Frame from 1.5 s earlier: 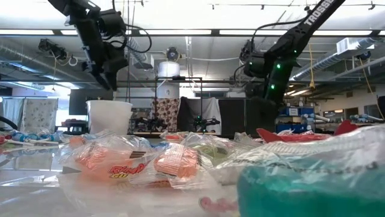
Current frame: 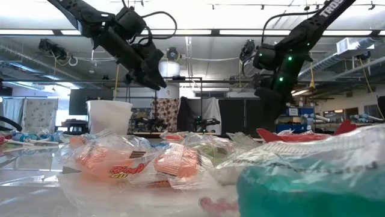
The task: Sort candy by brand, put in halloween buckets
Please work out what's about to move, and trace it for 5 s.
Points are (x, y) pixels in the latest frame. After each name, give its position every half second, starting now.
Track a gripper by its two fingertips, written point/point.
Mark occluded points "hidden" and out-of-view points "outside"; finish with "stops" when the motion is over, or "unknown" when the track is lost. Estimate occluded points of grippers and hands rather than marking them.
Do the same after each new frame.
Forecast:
red candy packet: hidden hidden hidden (226, 94) (214, 77) (203, 74) (156, 82) (115, 90) hidden hidden hidden
robot's left gripper: (160, 89)/(166, 87) (160, 90)/(166, 87) (174, 86)/(179, 82) (200, 80)/(203, 74) (207, 78)/(209, 73) (203, 74)/(203, 74) (144, 80)/(144, 80) (111, 91)/(112, 91) (123, 86)/(131, 85) (158, 76)/(163, 73) (159, 79)/(163, 75)
robot's right gripper: (264, 125)/(268, 125) (256, 149)/(260, 146) (248, 125)/(249, 125) (228, 94)/(229, 94) (217, 79)/(217, 80) (218, 80)/(220, 81) (253, 103)/(257, 102) (258, 106)/(260, 104) (280, 116)/(284, 114) (284, 131)/(288, 130) (285, 144)/(287, 143)

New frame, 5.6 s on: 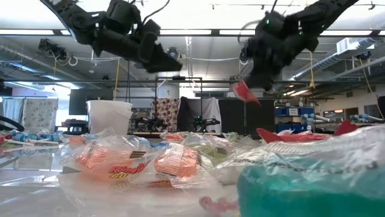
red candy packet: (245, 93) (232, 64) (232, 64) (215, 77) (179, 85) (135, 86) hidden hidden hidden hidden hidden
red candy packet: hidden hidden hidden hidden hidden hidden hidden hidden hidden (282, 122) (243, 94)
robot's left gripper: (183, 68)/(184, 65) (213, 61)/(213, 60) (227, 54)/(225, 53) (218, 69)/(218, 69) (173, 78)/(173, 78) (133, 78)/(134, 78) (113, 89)/(115, 90) (132, 78)/(138, 78) (147, 71)/(152, 69) (163, 81)/(167, 78) (202, 90)/(205, 87)
robot's right gripper: (240, 86)/(240, 86) (231, 57)/(231, 57) (231, 57)/(231, 57) (227, 69)/(227, 71) (258, 107)/(261, 107) (267, 111)/(269, 110) (276, 114)/(278, 113) (282, 126)/(285, 124) (301, 146)/(302, 145) (271, 125)/(271, 125) (227, 87)/(227, 87)

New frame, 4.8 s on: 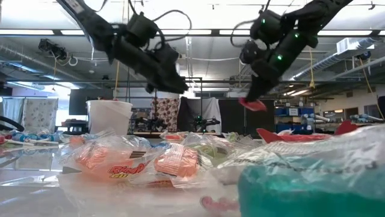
red candy packet: (253, 105) (228, 78) (225, 74) (225, 71) (226, 69) (224, 67) (223, 67) (221, 72) (165, 78) (114, 90) (114, 99)
robot's left gripper: (186, 93)/(190, 90) (209, 80)/(212, 76) (211, 73)/(215, 69) (213, 68)/(215, 67) (213, 68)/(215, 67) (213, 65)/(221, 58) (217, 61)/(218, 59) (213, 67)/(213, 67) (161, 70)/(161, 70) (116, 83)/(116, 83) (112, 87)/(117, 89)
robot's right gripper: (243, 103)/(243, 103) (221, 76)/(221, 76) (217, 69)/(217, 69) (216, 65)/(216, 66) (220, 68)/(220, 68) (217, 63)/(217, 63) (217, 64)/(217, 64) (222, 74)/(224, 75) (258, 112)/(260, 111) (265, 116)/(268, 116) (266, 115)/(269, 114)

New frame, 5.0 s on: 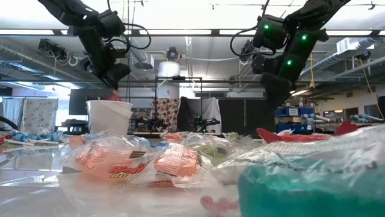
red candy packet: hidden hidden hidden hidden hidden hidden hidden (228, 64) (233, 76) (241, 112) (242, 137)
robot's left gripper: (112, 87)/(117, 89) (152, 64)/(157, 62) (162, 59)/(166, 56) (161, 58)/(166, 55) (168, 61)/(172, 58) (188, 65)/(190, 60) (205, 62)/(207, 55) (221, 60)/(221, 50) (220, 58)/(220, 58) (203, 73)/(203, 73) (201, 70)/(202, 68)
robot's right gripper: (266, 115)/(269, 114) (296, 123)/(300, 120) (301, 131)/(305, 129) (304, 142)/(312, 138) (292, 142)/(293, 142) (248, 108)/(248, 108) (233, 82)/(233, 81) (229, 69)/(229, 68) (229, 69)/(230, 68) (255, 102)/(258, 100) (249, 115)/(252, 114)

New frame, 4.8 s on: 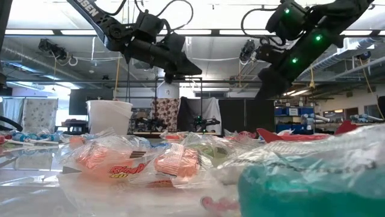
red candy packet: (242, 137) (242, 137) (236, 127) (227, 103) (218, 76) (213, 73) (193, 77) (155, 90) (131, 102) (117, 100) hidden
robot's left gripper: (201, 73)/(201, 73) (201, 68)/(203, 66) (200, 74)/(202, 71) (204, 71)/(207, 66) (205, 70)/(209, 61) (211, 57)/(211, 57) (188, 62)/(188, 62) (143, 85)/(143, 85) (121, 96)/(122, 96) (108, 101)/(109, 101) (106, 94)/(113, 94)
robot's right gripper: (254, 105)/(256, 104) (244, 132)/(248, 131) (242, 133)/(242, 133) (225, 93)/(225, 93) (221, 78)/(221, 77) (219, 73)/(219, 73) (234, 89)/(238, 87) (246, 100)/(249, 99) (250, 106)/(253, 104) (252, 110)/(255, 109) (293, 121)/(297, 121)

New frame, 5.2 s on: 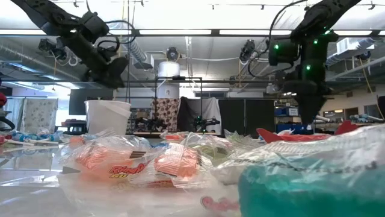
red candy packet: hidden hidden hidden (285, 121) (241, 84) (197, 48) (187, 41) (187, 41) (189, 44) (175, 56) (151, 65)
robot's left gripper: (119, 88)/(125, 87) (136, 80)/(141, 78) (141, 74)/(146, 71) (143, 72)/(148, 69) (169, 65)/(170, 57) (187, 68)/(184, 60) (192, 55)/(186, 44) (192, 53)/(189, 41) (194, 47)/(193, 42) (183, 54)/(183, 54) (125, 80)/(125, 80)
robot's right gripper: (306, 125)/(311, 124) (328, 146)/(329, 144) (324, 145)/(324, 145) (272, 118)/(272, 118) (208, 75)/(208, 75) (185, 41)/(185, 41) (188, 27)/(188, 27) (184, 30)/(184, 30) (185, 49)/(185, 49) (216, 76)/(220, 72) (221, 89)/(223, 89)

